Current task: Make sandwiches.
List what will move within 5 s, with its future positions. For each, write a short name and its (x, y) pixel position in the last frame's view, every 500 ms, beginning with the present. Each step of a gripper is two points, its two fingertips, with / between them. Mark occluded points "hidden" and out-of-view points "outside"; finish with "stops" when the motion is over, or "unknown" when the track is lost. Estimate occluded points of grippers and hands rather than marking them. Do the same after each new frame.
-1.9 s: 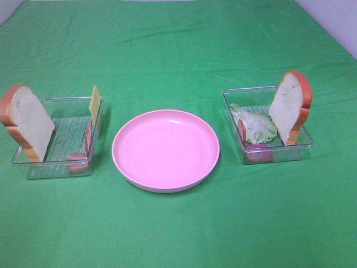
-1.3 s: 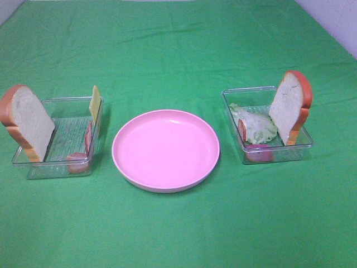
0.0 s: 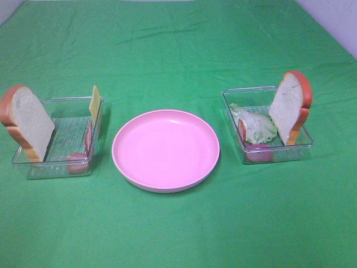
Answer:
white bread slice: (291, 107) (291, 107) (291, 107) (291, 107) (291, 107) (291, 107) (291, 107) (291, 107) (292, 108) (287, 81) (290, 58)
green lettuce leaf: (254, 125) (254, 125) (254, 125) (254, 125) (254, 125) (254, 125) (254, 125) (254, 125) (254, 125) (248, 123) (246, 125)
right gripper: outside outside outside outside (344, 60)/(356, 66) (304, 59)/(344, 65) (287, 68)/(323, 71) (287, 87)/(315, 87) (290, 97)/(308, 94) (290, 69)/(303, 66) (295, 45)/(308, 42)

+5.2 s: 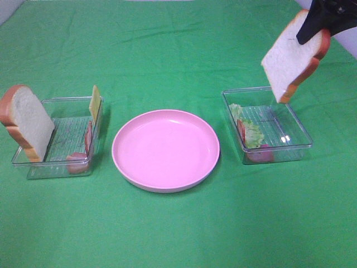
white bread slice: (295, 56) (220, 38) (168, 82) (151, 118) (150, 138) (162, 146) (170, 150) stops
right gripper: (300, 44)/(313, 40) (231, 16)/(246, 18) (177, 65)/(190, 66) (159, 102)/(172, 103) (154, 119)/(172, 121) (160, 112)/(189, 117) (183, 90)/(212, 92) (211, 97)/(241, 93) (218, 108)/(248, 102) (219, 113)/(247, 108) (221, 118)/(248, 114)

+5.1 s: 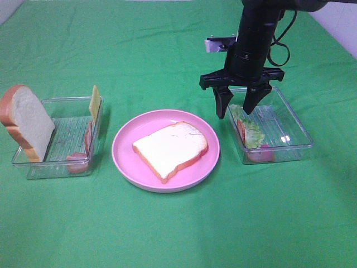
green lettuce leaf: (248, 128) (248, 128) (248, 128) (249, 125) (251, 94) (211, 83) (156, 84) (133, 134) (155, 137) (161, 139) (168, 141)
right gripper: (221, 119)/(248, 114) (231, 119)/(246, 116) (235, 118)/(242, 116) (241, 111)/(244, 111) (252, 80)/(254, 80) (213, 65)/(217, 67) (157, 59)/(161, 64) (136, 112)/(140, 117) (170, 123)/(173, 125) (187, 117)/(204, 113) (205, 112)/(234, 101)

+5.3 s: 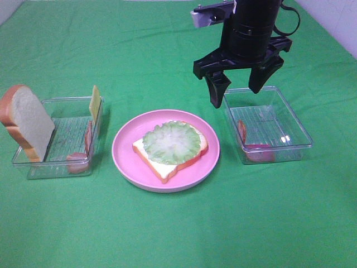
reddish bacon strip: (252, 145) (252, 145) (252, 145) (252, 145) (253, 145) (248, 131) (216, 116) (155, 121) (139, 133) (155, 145) (159, 147)
right gripper: (216, 108)/(255, 93) (222, 128)/(256, 116) (230, 138)/(255, 129) (238, 132)/(251, 126) (243, 130)/(246, 129) (241, 113)/(244, 112) (214, 93)/(217, 93) (152, 95)/(155, 98) (145, 108)/(148, 111) (170, 122)/(184, 121) (189, 121)/(220, 112)

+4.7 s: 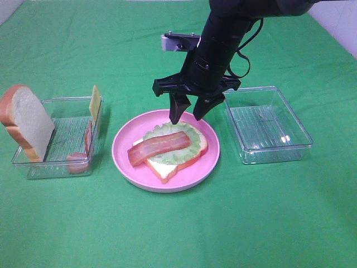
right gripper: (174, 124)/(198, 120) (202, 114)/(238, 102) (263, 104)/(311, 89) outside outside outside outside outside outside outside outside
left gripper: outside outside outside outside outside outside outside outside outside (18, 123)/(64, 120) (34, 128)/(78, 127)

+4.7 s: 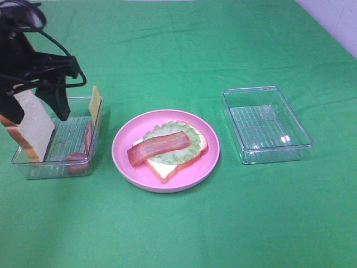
pink bacon strip: (83, 151) (83, 151) (83, 151) (83, 151) (83, 151) (113, 106) (192, 99) (179, 130) (177, 145) (176, 149) (176, 149)
left gripper: (18, 123)/(64, 120) (48, 133)/(89, 132) (70, 140)/(102, 139) (83, 139)/(93, 139) (85, 138)/(90, 138) (105, 90)/(110, 88) (186, 84)/(190, 79) (160, 116)/(164, 113) (147, 119)/(162, 118) (128, 106)/(156, 104) (89, 62)/(123, 63)

